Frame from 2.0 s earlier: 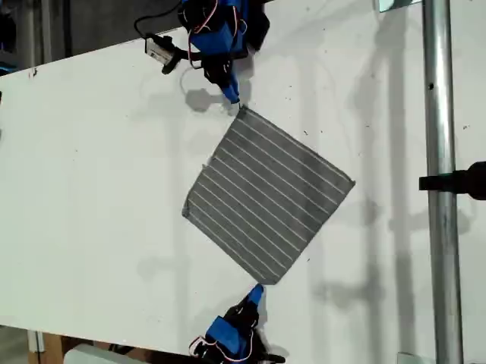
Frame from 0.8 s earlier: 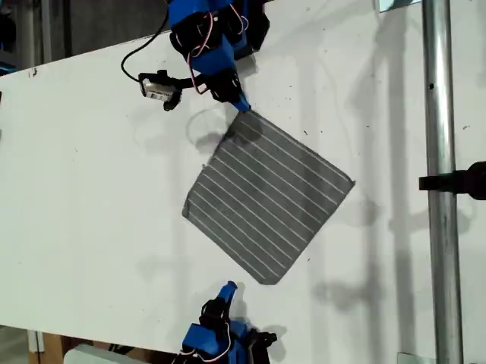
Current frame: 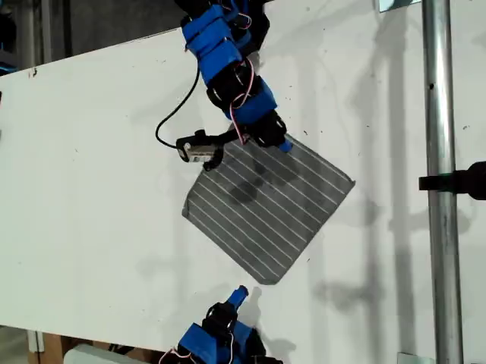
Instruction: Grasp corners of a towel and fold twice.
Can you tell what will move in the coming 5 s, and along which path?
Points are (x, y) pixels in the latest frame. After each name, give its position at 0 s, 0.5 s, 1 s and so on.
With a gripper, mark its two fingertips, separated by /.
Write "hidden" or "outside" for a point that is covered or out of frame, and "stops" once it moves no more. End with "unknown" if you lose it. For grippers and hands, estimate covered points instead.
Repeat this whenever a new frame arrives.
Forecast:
gray striped towel: (265, 195) (265, 195) (262, 187) (258, 179) (257, 177) stops
robot's left gripper: (246, 285)/(246, 285) (248, 285)/(248, 285) (248, 285)/(248, 285) (250, 285)/(250, 285) (250, 285)/(250, 285) (250, 285)/(250, 285) (245, 282)/(245, 283) (244, 282)/(244, 282) (256, 285)/(255, 286) (265, 284)/(251, 294) (263, 281)/(251, 292)
robot's right gripper: (284, 145)/(284, 145) (314, 174)/(315, 174) (334, 181)/(334, 181) (314, 133)/(314, 133) (301, 148)/(301, 148) (253, 101)/(253, 101) (230, 64)/(230, 65) (230, 62)/(230, 63) (273, 87)/(282, 94) (295, 106)/(318, 123) (294, 110)/(302, 119)

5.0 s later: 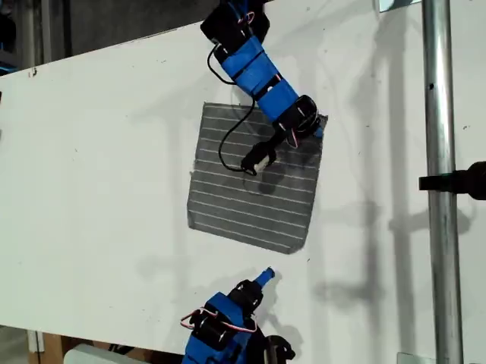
gray striped towel: (255, 175) (254, 174) (254, 174) (257, 177) (260, 179) (262, 181) (256, 183) (250, 183) (244, 181) (242, 181) (240, 184)
robot's left gripper: (263, 281)/(251, 292) (261, 274)/(250, 285) (273, 253)/(253, 261) (286, 245)/(266, 254) (288, 241)/(287, 242) (302, 253)/(301, 253) (268, 247)/(267, 248) (213, 237)/(212, 238) (232, 235)/(231, 235) (246, 238)/(241, 244) (225, 258)/(216, 275)
robot's right gripper: (294, 110)/(302, 119) (299, 120)/(299, 120) (299, 121)/(299, 121) (299, 121)/(299, 121) (299, 121)/(299, 122) (322, 128)/(323, 128) (273, 124)/(273, 124) (215, 114)/(215, 115) (244, 114)/(244, 115) (245, 119)/(247, 122) (232, 84)/(236, 102)

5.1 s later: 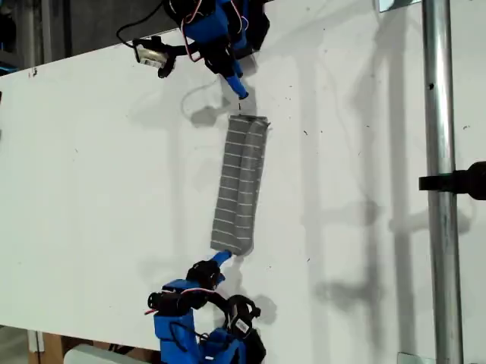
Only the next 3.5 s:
robot's left gripper: (225, 271)/(217, 287) (251, 298)/(251, 299) (257, 293)/(257, 293) (258, 293)/(258, 294) (260, 294)/(259, 294) stops
robot's right gripper: (238, 77)/(240, 94) (251, 71)/(246, 101) (246, 97)/(237, 126) (249, 126)/(240, 149) (239, 138)/(238, 141) (233, 92)/(233, 93) (230, 171)/(230, 172) (210, 193)/(209, 199)

